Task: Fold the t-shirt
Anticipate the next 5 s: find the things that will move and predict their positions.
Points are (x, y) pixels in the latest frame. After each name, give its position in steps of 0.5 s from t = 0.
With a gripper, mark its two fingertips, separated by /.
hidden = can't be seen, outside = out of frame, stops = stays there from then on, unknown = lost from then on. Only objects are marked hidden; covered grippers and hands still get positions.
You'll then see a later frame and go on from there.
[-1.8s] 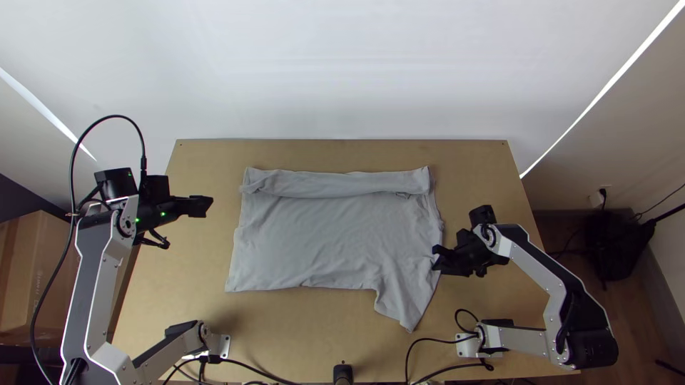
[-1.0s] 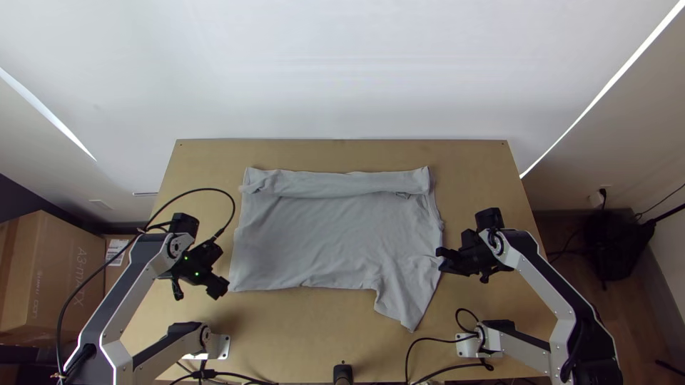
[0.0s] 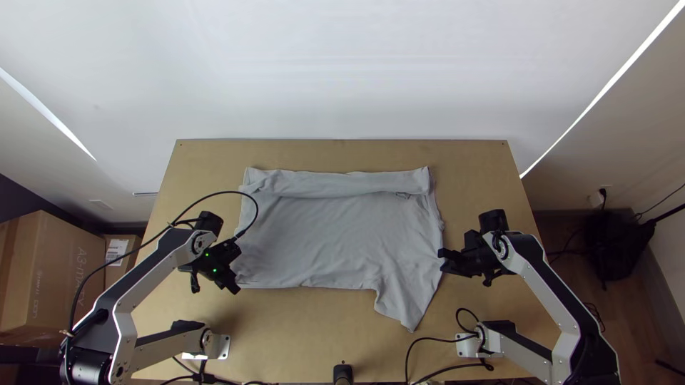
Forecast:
grey t-shirt: (341, 234) (342, 233) (346, 228) (347, 216) (345, 208) (342, 200) (341, 196) stops
robot's left gripper: (224, 275)/(242, 294) (217, 270)/(236, 286) (227, 251)/(227, 251) (227, 224)/(227, 224) (219, 183)/(242, 196) (231, 176)/(235, 177) (234, 174)/(234, 174) (236, 172)/(236, 172) (230, 172)/(250, 174) (213, 190)/(229, 184) (219, 195)/(233, 188)
robot's right gripper: (428, 264)/(453, 273) (436, 261)/(461, 271) (438, 251)/(464, 259) (434, 233)/(460, 240) (427, 209)/(453, 217) (421, 185)/(445, 193) (421, 167)/(444, 175) (420, 164)/(442, 173) (425, 164)/(448, 174) (447, 162)/(470, 174) (448, 152)/(466, 170)

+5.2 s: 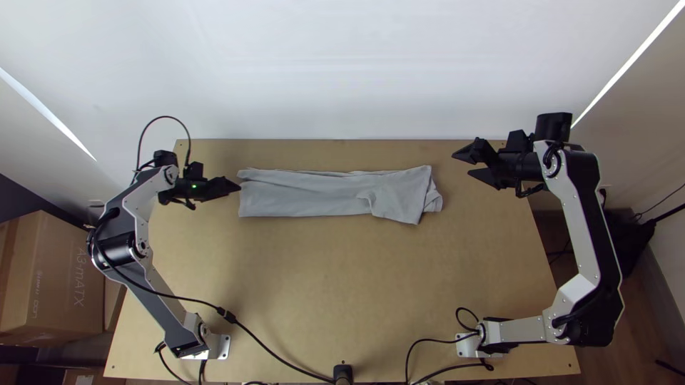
grey t-shirt: (340, 194) (340, 194) (325, 195) (321, 194) (316, 193) (318, 192) (323, 192) (331, 194) stops
robot's left gripper: (228, 195)/(243, 189) (256, 192)/(272, 189) (237, 194)/(254, 189) (182, 204)/(201, 196) (234, 178)/(255, 177) (294, 172)/(317, 173) (321, 170)/(344, 172) (359, 173)/(381, 176) (323, 116)/(348, 116) (184, 72)/(218, 68) (116, 98)/(154, 89)
robot's right gripper: (450, 153)/(468, 171) (451, 152)/(469, 170) (449, 161)/(467, 180) (445, 173)/(462, 191) (439, 183)/(457, 200) (443, 186)/(461, 203) (445, 193)/(465, 210) (438, 203)/(458, 218) (423, 194)/(444, 207) (381, 177)/(403, 186) (367, 169)/(387, 176)

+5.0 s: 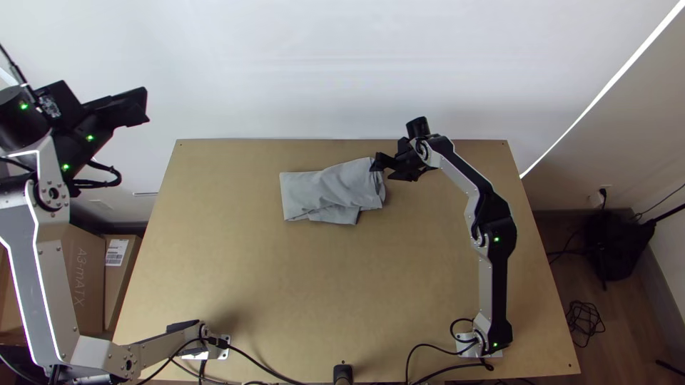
grey t-shirt: (333, 192) (333, 192) (381, 181) (452, 178) (467, 178) stops
robot's left gripper: (116, 98)/(154, 89) (101, 105)/(140, 94) (106, 113)/(145, 102) (126, 118)/(163, 109) (133, 127)/(170, 119) (116, 141)/(155, 135) (120, 187)/(162, 186) (147, 221)/(186, 221) (184, 233)/(213, 231) stops
robot's right gripper: (367, 169)/(387, 176) (350, 180)/(371, 186) (391, 170)/(410, 180) (484, 170)/(499, 188) (520, 157)/(542, 175) (523, 119)/(557, 132) (569, 168)/(618, 176) (560, 210)/(609, 212) (499, 219)/(534, 217) (457, 233)/(487, 231) (460, 232)/(491, 231)

